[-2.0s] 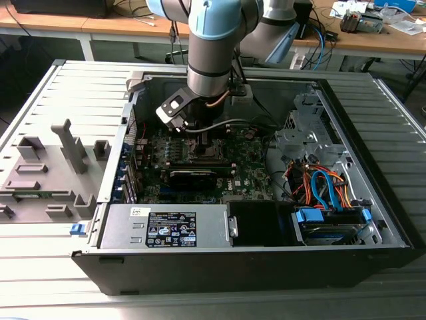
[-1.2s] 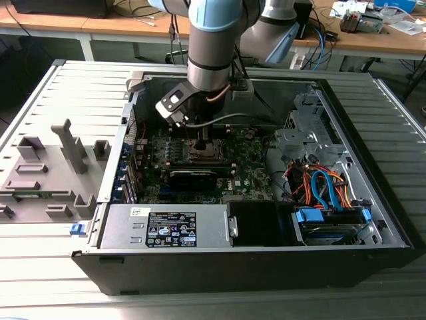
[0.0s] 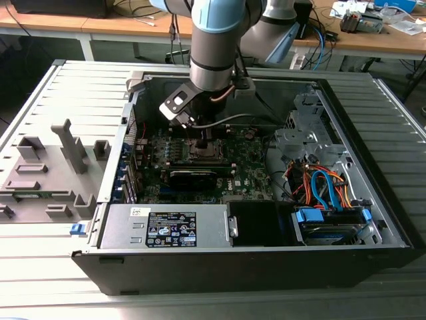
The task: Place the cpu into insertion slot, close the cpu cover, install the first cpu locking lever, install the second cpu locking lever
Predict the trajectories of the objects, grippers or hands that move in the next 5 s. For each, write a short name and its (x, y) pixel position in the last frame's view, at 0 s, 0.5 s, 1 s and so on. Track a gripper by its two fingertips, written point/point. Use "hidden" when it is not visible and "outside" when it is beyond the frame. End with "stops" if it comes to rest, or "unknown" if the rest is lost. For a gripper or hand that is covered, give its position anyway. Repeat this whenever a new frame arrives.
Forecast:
gripper: (202, 148)/(202, 148) (204, 148)/(204, 148) (206, 149)/(206, 148) (206, 149)/(206, 149) (207, 150)/(207, 150) (209, 151)/(209, 150) (210, 147)/(210, 147) (210, 141)/(210, 141) (210, 138)/(210, 138) stops

